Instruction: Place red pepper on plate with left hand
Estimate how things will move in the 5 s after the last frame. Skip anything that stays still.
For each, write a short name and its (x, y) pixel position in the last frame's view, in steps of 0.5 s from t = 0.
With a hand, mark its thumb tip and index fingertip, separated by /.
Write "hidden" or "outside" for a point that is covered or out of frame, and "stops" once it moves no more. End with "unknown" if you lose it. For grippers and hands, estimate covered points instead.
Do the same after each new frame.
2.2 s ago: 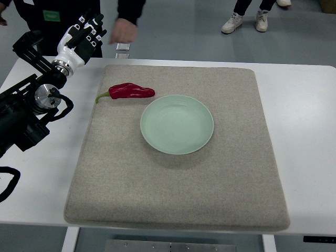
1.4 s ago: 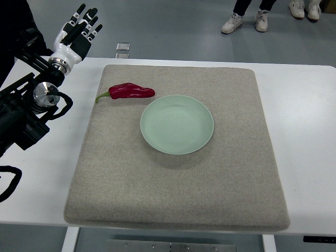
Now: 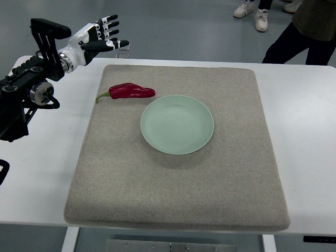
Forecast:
red pepper: (129, 91) (129, 91) (129, 91) (129, 91) (129, 91) (129, 92) (128, 95) (127, 98) (129, 94) (151, 93) (163, 101)
left robot hand: (128, 43)/(117, 16) (132, 67)/(131, 34) (129, 90)/(138, 57) (123, 99)/(138, 67) (129, 104)/(144, 75) (131, 102)/(144, 83) (131, 99)/(141, 88) (132, 101)/(140, 93) (134, 97)/(142, 90) (155, 96)/(164, 88) (167, 104)/(178, 96)

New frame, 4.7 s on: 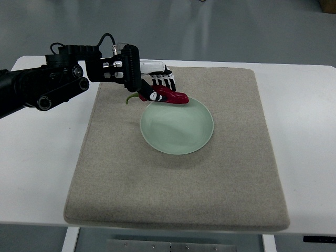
red pepper: (161, 96) (165, 104) (168, 112) (172, 120) (165, 119) (160, 119) stops
left robot hand: (165, 99)/(175, 91) (169, 107)/(180, 98) (172, 116)/(184, 106) (175, 124)/(189, 113) (157, 107)/(170, 89) (136, 91)/(147, 63) (118, 71)/(121, 36) (112, 32)/(96, 3) (92, 3)/(70, 0) (94, 6)/(75, 4) (95, 10)/(81, 8)

